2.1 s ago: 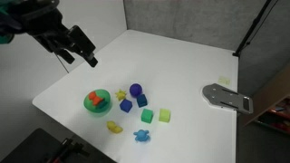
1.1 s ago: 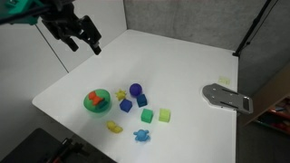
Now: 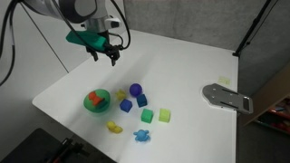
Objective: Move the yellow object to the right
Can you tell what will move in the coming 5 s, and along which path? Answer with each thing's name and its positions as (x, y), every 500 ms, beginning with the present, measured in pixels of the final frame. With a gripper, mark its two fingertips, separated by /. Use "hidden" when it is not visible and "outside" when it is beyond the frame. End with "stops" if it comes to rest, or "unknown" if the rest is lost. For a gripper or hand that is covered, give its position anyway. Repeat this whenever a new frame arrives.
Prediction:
yellow spiky toy: (121, 95) (121, 95) (121, 95) (121, 95) (121, 95) (122, 95) (123, 89) (119, 81) (109, 80) (106, 86) (116, 90)
gripper: (113, 66)/(97, 61) (121, 74)/(107, 70) (122, 86)/(110, 82) (124, 93)/(112, 90) (125, 95)/(116, 93) (123, 93)/(120, 92) (123, 89)/(121, 88) (120, 78)/(118, 77) (109, 76)/(107, 76) (103, 84)/(101, 84) (116, 87)/(114, 86)

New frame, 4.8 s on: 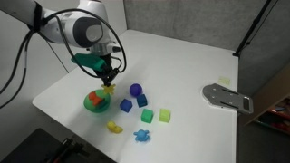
yellow spiky toy: (108, 89) (128, 91) (147, 93) (164, 96) (167, 105) (170, 114) (168, 115) (165, 114) (162, 117) (160, 123) (159, 125)
gripper: (109, 86)/(107, 86) (131, 89)/(129, 88) (153, 89)/(151, 87) (165, 95)/(163, 93) (169, 107)/(167, 105) (170, 111)/(170, 108) (164, 109)/(164, 107) (162, 110)/(162, 108) (163, 109)/(163, 104) (162, 107)/(161, 94) (149, 98)/(144, 86)

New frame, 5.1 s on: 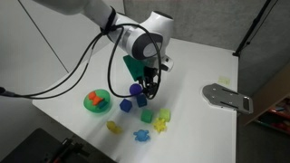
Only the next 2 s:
gripper: (147, 97)/(141, 85) (138, 86)/(126, 76) (128, 61)/(113, 54) (111, 46)/(94, 39) (95, 44)/(76, 36)

